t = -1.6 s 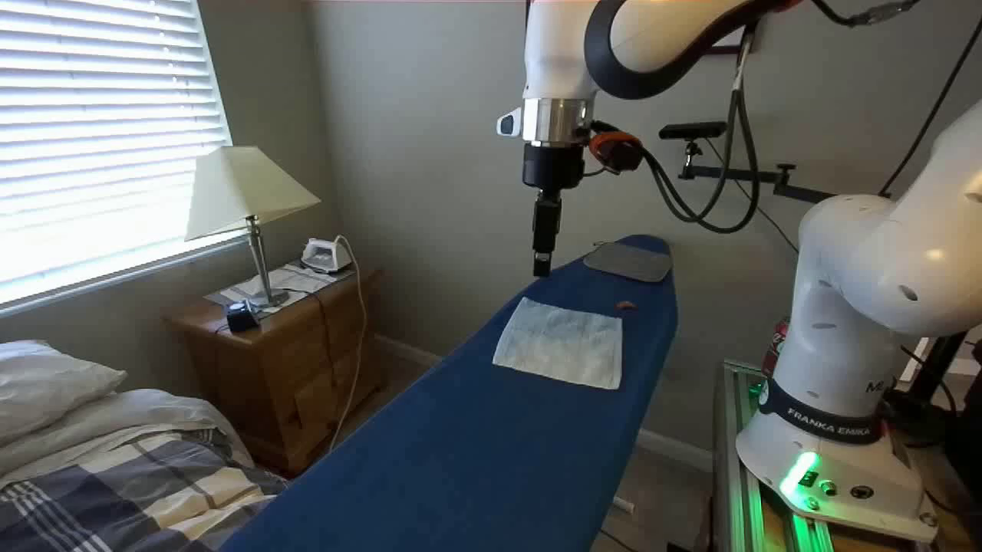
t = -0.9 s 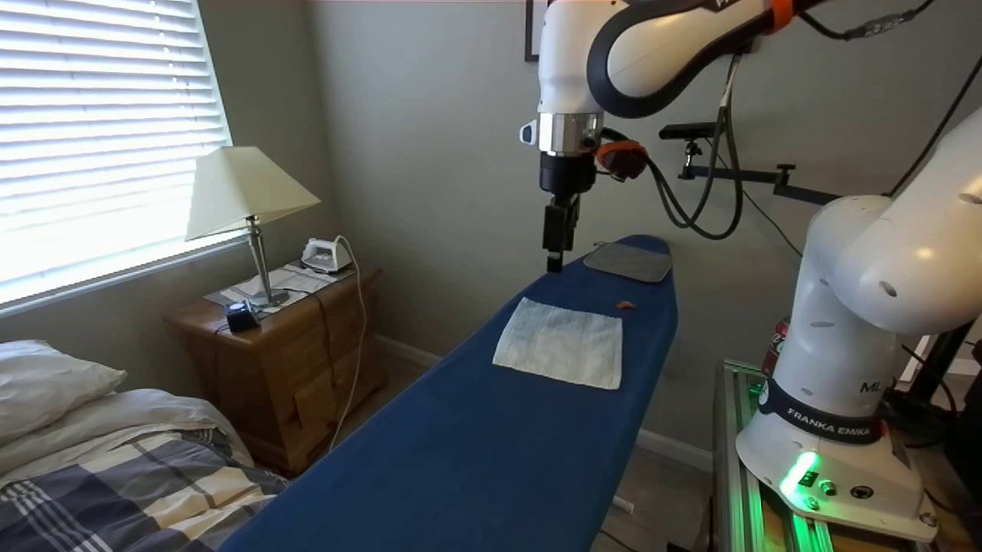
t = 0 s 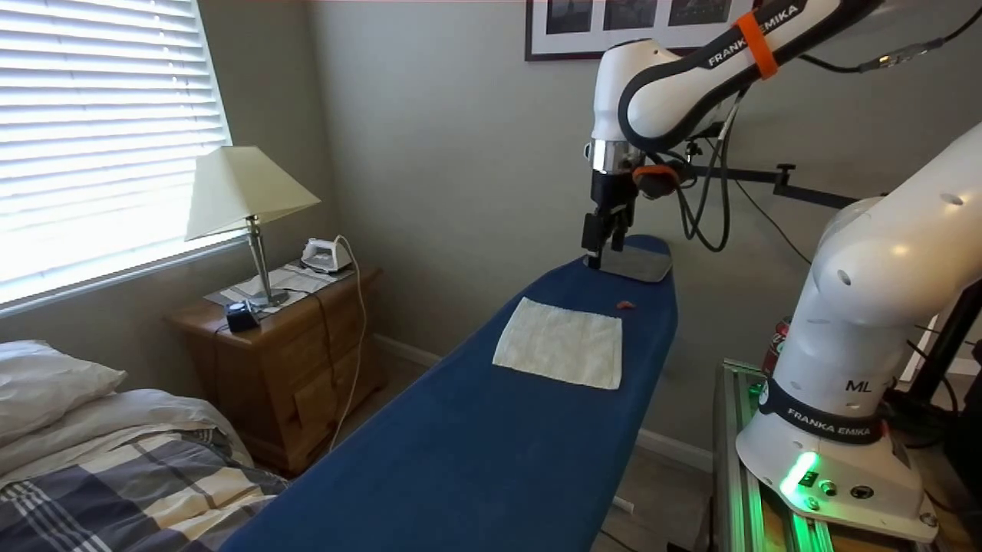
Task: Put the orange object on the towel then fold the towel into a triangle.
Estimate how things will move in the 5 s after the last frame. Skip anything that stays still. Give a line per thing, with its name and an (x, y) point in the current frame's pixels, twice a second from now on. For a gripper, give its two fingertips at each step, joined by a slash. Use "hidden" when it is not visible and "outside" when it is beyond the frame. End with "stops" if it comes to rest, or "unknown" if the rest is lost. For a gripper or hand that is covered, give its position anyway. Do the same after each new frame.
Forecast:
gripper: (616, 250)/(595, 266) (640, 266)/(613, 278) (644, 280)/(615, 291) (641, 294)/(614, 304) (638, 299)/(616, 308) (633, 301)/(616, 307) (631, 302)/(617, 308) (629, 303)/(618, 307) (627, 302)/(616, 307) (620, 298)/(610, 302) (625, 295)/(605, 303)

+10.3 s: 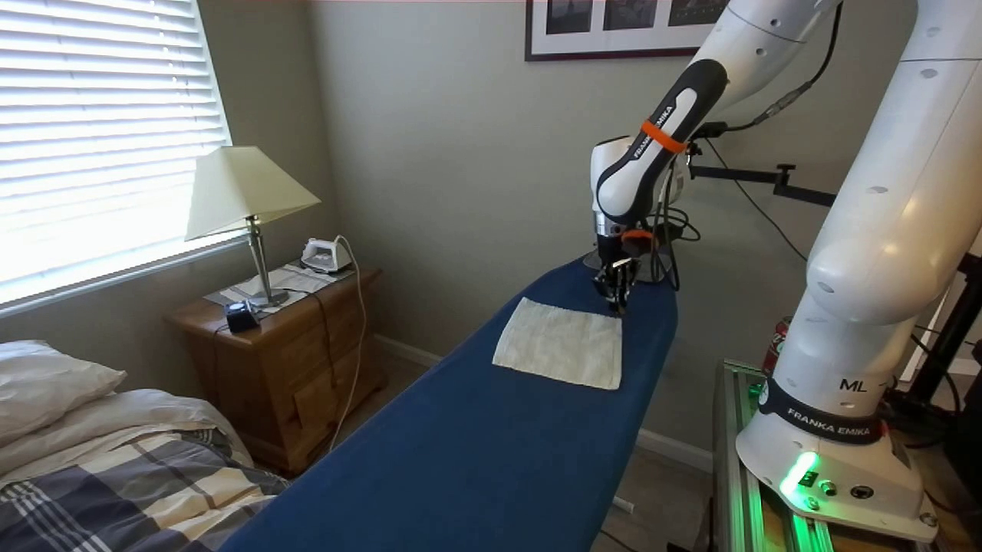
small orange object: (617, 308) (617, 308) (617, 308) (617, 308) (616, 306) (610, 304) (594, 305) (572, 315) (560, 325) (555, 334) (555, 334)
gripper: (623, 305)/(614, 309) (622, 305)/(615, 309) (621, 305)/(615, 308) (620, 306)/(616, 308) (618, 304)/(614, 306) (612, 301)/(609, 303) (597, 298)/(593, 301) (573, 307)/(570, 310) (563, 316)/(560, 320) (566, 315)/(559, 327) (578, 297)/(562, 318)

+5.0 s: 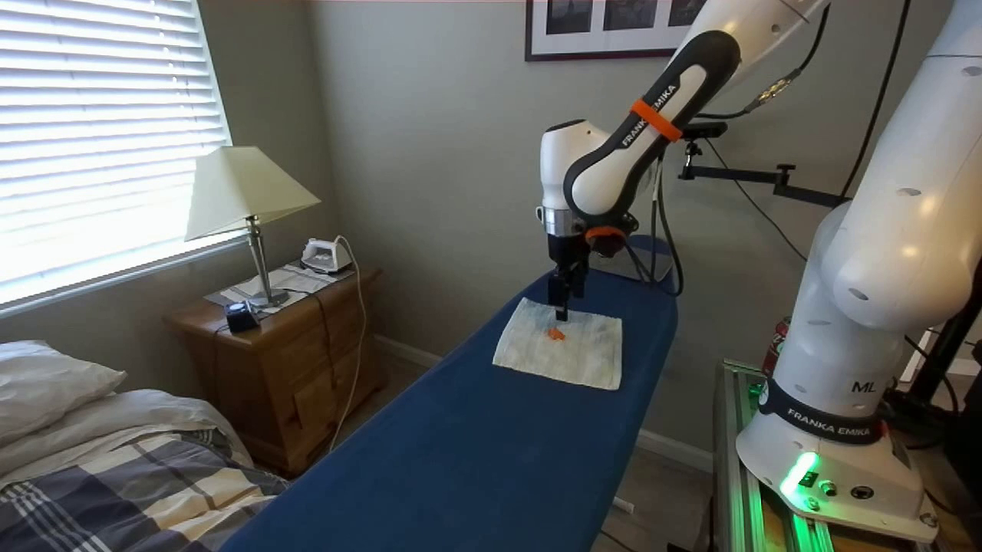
gripper: (578, 297)/(562, 318) (606, 291)/(585, 306) (619, 288)/(595, 298) (628, 297)/(601, 307) (633, 308)/(607, 317) (631, 311)/(607, 319) (626, 316)/(610, 322) (618, 320)/(616, 321) (605, 316)/(604, 317) (578, 315)/(577, 316) (558, 312)/(557, 313)

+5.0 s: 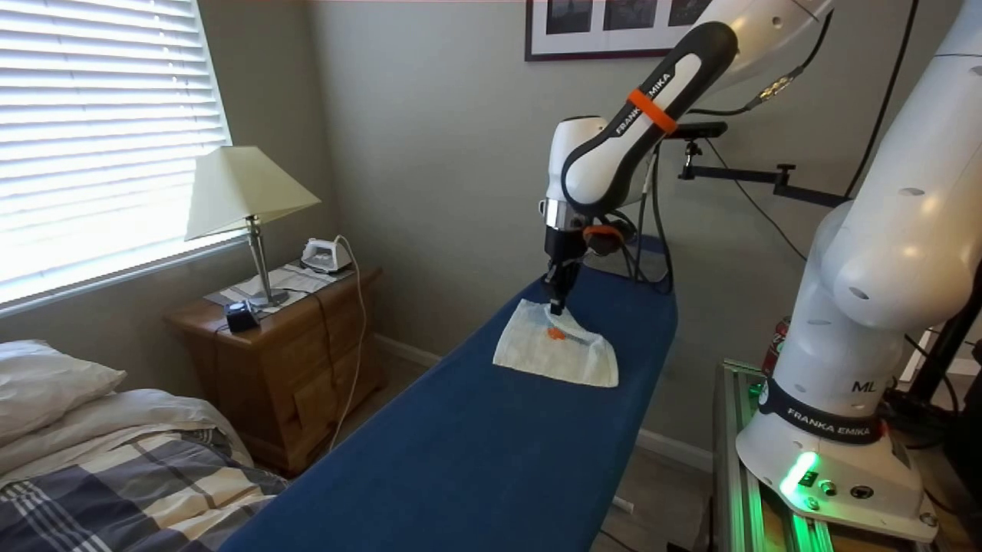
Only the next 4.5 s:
gripper: (558, 312)/(557, 313) (539, 314)/(538, 315) (529, 328)/(528, 329) (518, 334)/(518, 335) (512, 342)/(511, 343) (507, 345)/(506, 346) (505, 347)/(502, 351) (498, 323)/(484, 335) (522, 290)/(504, 305) (553, 260)/(534, 277)

